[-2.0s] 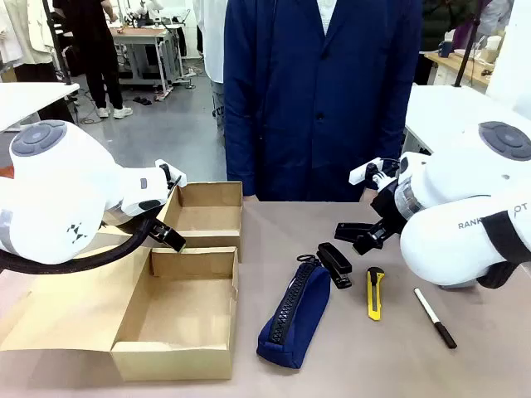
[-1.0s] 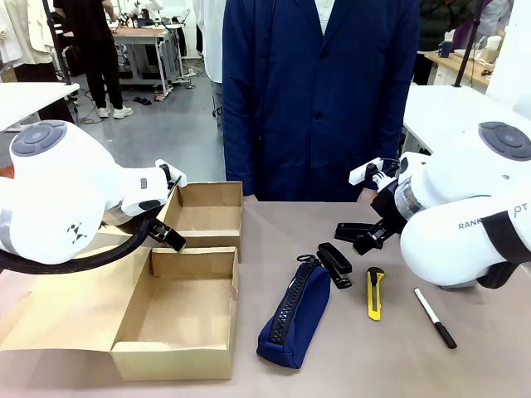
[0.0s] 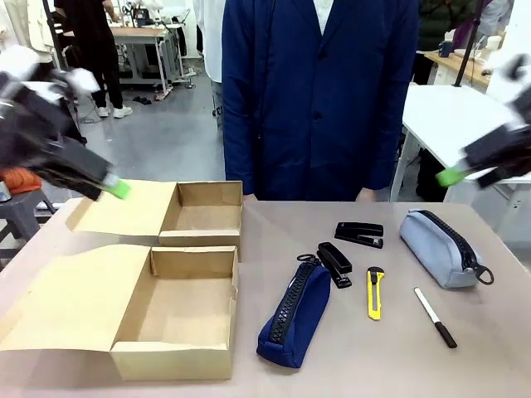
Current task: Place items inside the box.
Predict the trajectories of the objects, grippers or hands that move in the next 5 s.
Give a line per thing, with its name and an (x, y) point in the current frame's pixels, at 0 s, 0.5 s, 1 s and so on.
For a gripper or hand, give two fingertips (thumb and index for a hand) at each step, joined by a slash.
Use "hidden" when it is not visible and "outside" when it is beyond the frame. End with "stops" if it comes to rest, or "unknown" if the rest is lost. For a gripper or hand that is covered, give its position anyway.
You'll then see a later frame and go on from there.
white marker with black cap: (435, 318) (435, 318) (435, 318) (435, 318) (435, 318) (429, 305) (394, 259) (275, 184) (189, 223) stops
hand on the left: (257, 207)/(250, 220) (256, 207)/(248, 220) (254, 207)/(247, 219) (255, 207)/(248, 220) (253, 206)/(246, 218) (252, 203)/(245, 216) (260, 194)/(255, 211) (276, 173)/(277, 199) (197, 211)/(191, 222) (256, 171)/(254, 178) outside
hand on the right: (355, 205)/(361, 217) (354, 205)/(360, 217) (354, 204)/(360, 216) (354, 198)/(359, 208) (376, 221)/(384, 231) (408, 278)/(422, 294) (382, 238)/(392, 257) (304, 157)/(303, 178) (333, 197)/(339, 203) (342, 204)/(348, 214) (332, 200)/(339, 212)
robot's left gripper: (133, 200)/(107, 198) outside outside outside stops
robot's right gripper: (467, 188)/(434, 184) outside outside outside outside outside outside outside (475, 262)/(447, 224) (483, 264)/(456, 225) (368, 275)/(324, 246)

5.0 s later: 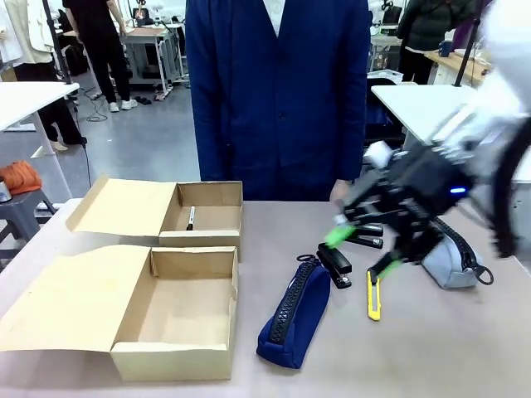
black stapler: (334, 265) (334, 265) hidden (334, 265) hidden hidden (206, 203) (202, 212) (202, 215) (201, 219) hidden
navy blue pencil case: (295, 313) (295, 313) (295, 313) (295, 313) (296, 314) (297, 314) (297, 315) (304, 313) (319, 308) (293, 285) (190, 290)
hand on the left: outside outside outside (301, 192)/(291, 207) outside outside (208, 187)/(207, 198) (210, 196)/(206, 208) (215, 200)/(209, 212) (217, 203)/(210, 215) outside
robot's right gripper: (368, 275)/(324, 246) (332, 289)/(286, 269) (322, 310)/(279, 294) (315, 326)/(271, 315) (313, 322)/(272, 312) (310, 325)/(283, 319) (300, 324)/(294, 323) (300, 324)/(296, 323) (313, 317)/(309, 317) (309, 308)/(306, 308) (187, 279)/(183, 278)

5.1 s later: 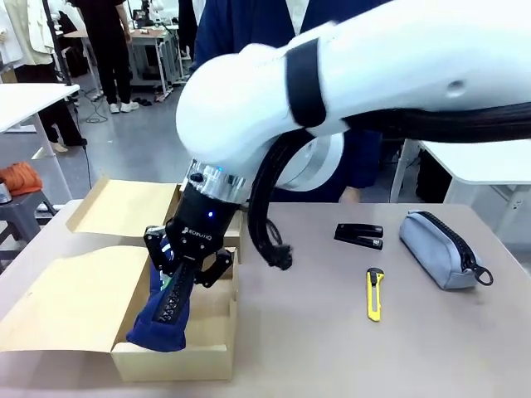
navy blue pencil case: (167, 293) (179, 298) (185, 305) (190, 310) (195, 310) (200, 311) stops
yellow utility knife: (374, 294) (374, 294) (374, 294) (374, 294) (374, 294) (374, 294) (374, 294) (374, 292) (374, 288) (343, 235) (304, 168)
hand on the right: (339, 206)/(346, 216) (333, 204)/(340, 216) (332, 204)/(340, 216) (333, 205)/(341, 216) (337, 206)/(344, 216) (340, 206)/(348, 216) (349, 226)/(359, 240) (361, 260)/(375, 282) (369, 273)/(381, 302) (343, 227)/(350, 249) (309, 167)/(310, 177)
robot's right gripper: (175, 291)/(171, 290) (185, 295)/(181, 294) (185, 293)/(182, 292) (198, 321)/(195, 321) (201, 322)/(198, 321) (221, 320)/(184, 318) (222, 314)/(183, 311) (226, 302)/(176, 298) (229, 308)/(177, 304) (229, 305)/(178, 301) (252, 284)/(202, 274)

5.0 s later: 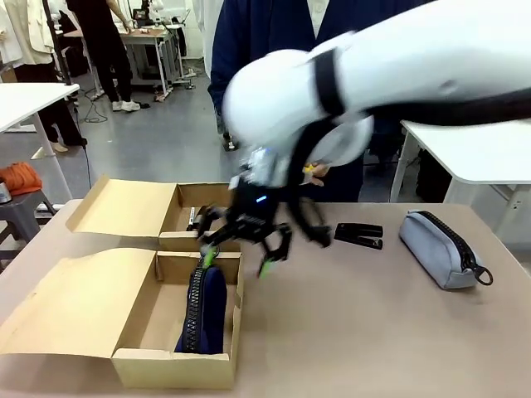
yellow utility knife: (304, 168) (257, 171) (191, 201) (185, 218) (183, 222) stops
light blue pencil case: (441, 249) (441, 249) (441, 249) (441, 249) (441, 249) (441, 249) (441, 249) (441, 249) (441, 249) (441, 249) (430, 227)
hand on the left: outside (256, 168)/(269, 171) (194, 202)/(183, 211) (195, 211)/(181, 223) (221, 202)/(210, 215) (255, 192)/(249, 200) outside outside outside outside outside
hand on the right: (309, 167)/(310, 177) (316, 169)/(315, 185) (346, 201)/(353, 210) (352, 205)/(359, 216) (345, 204)/(352, 216) (339, 203)/(346, 215) (337, 202)/(344, 214) (344, 206)/(354, 218) (378, 222)/(397, 229) (412, 237)/(440, 240) (423, 217)/(452, 222)
robot's right gripper: (252, 284)/(202, 274) (358, 251)/(333, 205) (429, 221)/(439, 169) (436, 265)/(432, 221) (437, 252)/(439, 206) (437, 252)/(439, 206) (436, 252)/(437, 207) (410, 231)/(386, 211) (438, 263)/(423, 271) (438, 265)/(437, 281) outside

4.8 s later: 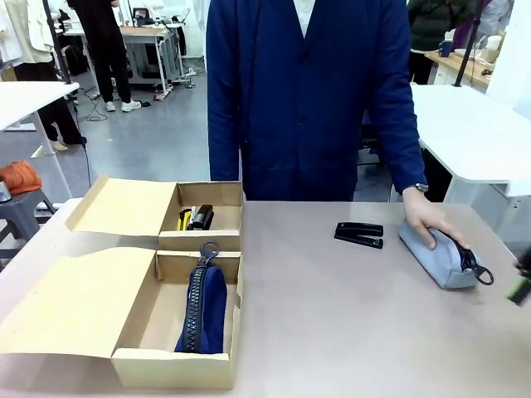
light blue pencil case: (441, 249) (413, 194) (337, 178) (260, 162) (237, 178) (228, 202) (225, 212) stops
hand on the left: outside (279, 186)/(275, 194) (258, 160)/(251, 173) (237, 135)/(228, 152) (233, 155)/(221, 167) (232, 186)/(218, 192) (234, 196)/(220, 202) (245, 174)/(236, 178) (248, 185)/(239, 191) outside outside
hand on the right: (432, 246)/(466, 247) (410, 173)/(430, 184) (371, 169)/(381, 181) (332, 164)/(332, 178) (333, 178)/(334, 191) (343, 197)/(349, 209) (346, 204)/(354, 216) (344, 205)/(352, 216) (342, 206)/(349, 216) (335, 204)/(343, 216) (334, 203)/(342, 215)
robot's right gripper: (504, 299)/outside outside outside (437, 204)/(430, 231) (410, 199)/(397, 226) (379, 195)/(380, 219) (370, 217)/(372, 237) (361, 230)/(362, 249) (360, 236)/(359, 247) stops

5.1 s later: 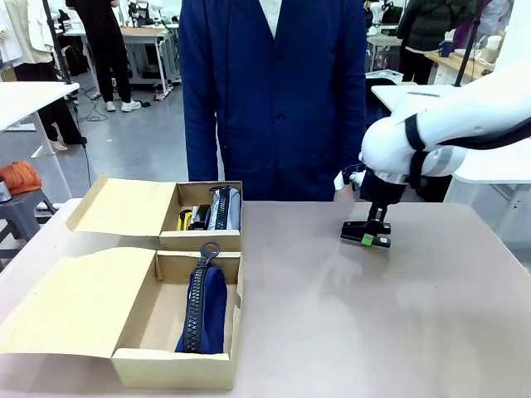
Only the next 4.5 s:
black stapler: (366, 233) (391, 250) (417, 268) (411, 268) (406, 269) (401, 270) (398, 271) (395, 275) (351, 274) (280, 274)
cardboard box with hinged lid: (159, 216) (159, 216) (159, 216) (170, 215) (182, 214) (193, 214) (202, 214) (202, 219) stops
hand on the left: outside outside outside outside outside outside (238, 173)/(226, 174) (243, 181)/(234, 186) (242, 177)/(233, 189) (236, 187)/(227, 197)
hand on the right: (334, 203)/(342, 215) (325, 200)/(331, 208) (316, 197)/(321, 201) (295, 199)/(300, 208) (273, 201)/(279, 215) (252, 204)/(258, 222) (235, 209)/(241, 228) (238, 221)/(242, 228) (239, 220)/(244, 226) outside
robot's right gripper: (367, 237)/(365, 244) (413, 264)/(407, 271) (418, 272)/(411, 280) (387, 275)/(377, 279) (387, 275)/(377, 279) (379, 276)/(367, 279) (404, 278)/(393, 281) (401, 281)/(390, 286) (364, 280)/(352, 283) (271, 285)/(255, 287)

